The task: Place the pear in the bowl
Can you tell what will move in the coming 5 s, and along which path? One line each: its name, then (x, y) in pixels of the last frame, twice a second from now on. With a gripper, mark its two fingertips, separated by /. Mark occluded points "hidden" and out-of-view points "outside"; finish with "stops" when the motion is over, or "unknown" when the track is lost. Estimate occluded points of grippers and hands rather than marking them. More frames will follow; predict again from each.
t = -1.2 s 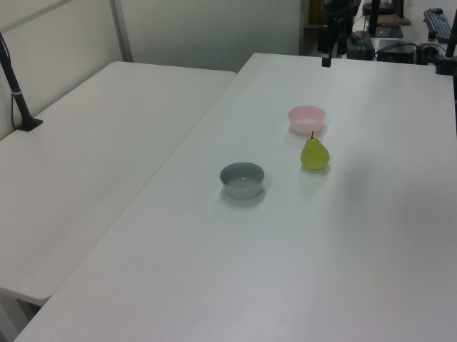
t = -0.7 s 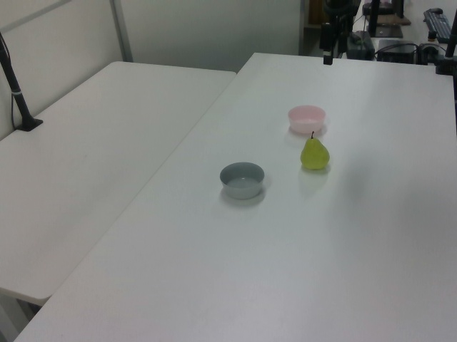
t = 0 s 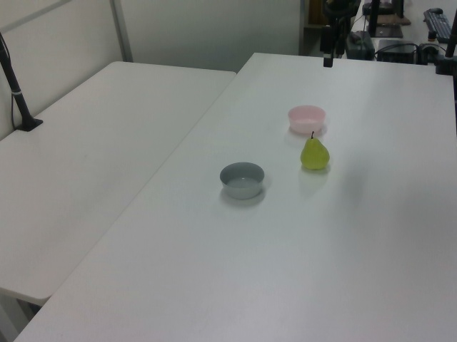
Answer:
green pear: (315, 154) (315, 154) (315, 154) (315, 154) (314, 154) (313, 155) (315, 129) (320, 92) (324, 62) (314, 72) (308, 94)
gripper: (339, 55)/(328, 67) (334, 77)/(326, 91) (325, 107)/(321, 123) (319, 135)/(318, 153) (317, 148)/(317, 167) (317, 152)/(317, 166) (315, 143)/(315, 158) (327, 85)/(325, 97) (332, 61)/(329, 72) (318, 77)/(314, 88) (315, 95)/(311, 106)

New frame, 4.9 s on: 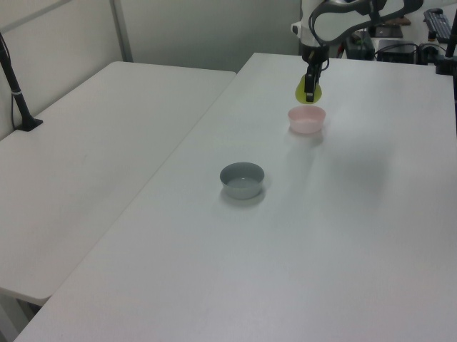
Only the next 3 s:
green pear: (308, 89) (307, 106) (308, 111) stops
gripper: (315, 89)/(310, 100) (312, 105)/(308, 117) (313, 108)/(310, 121) (312, 98)/(307, 113) (313, 69)/(304, 83) (322, 51)/(313, 64) (335, 54)/(326, 67)

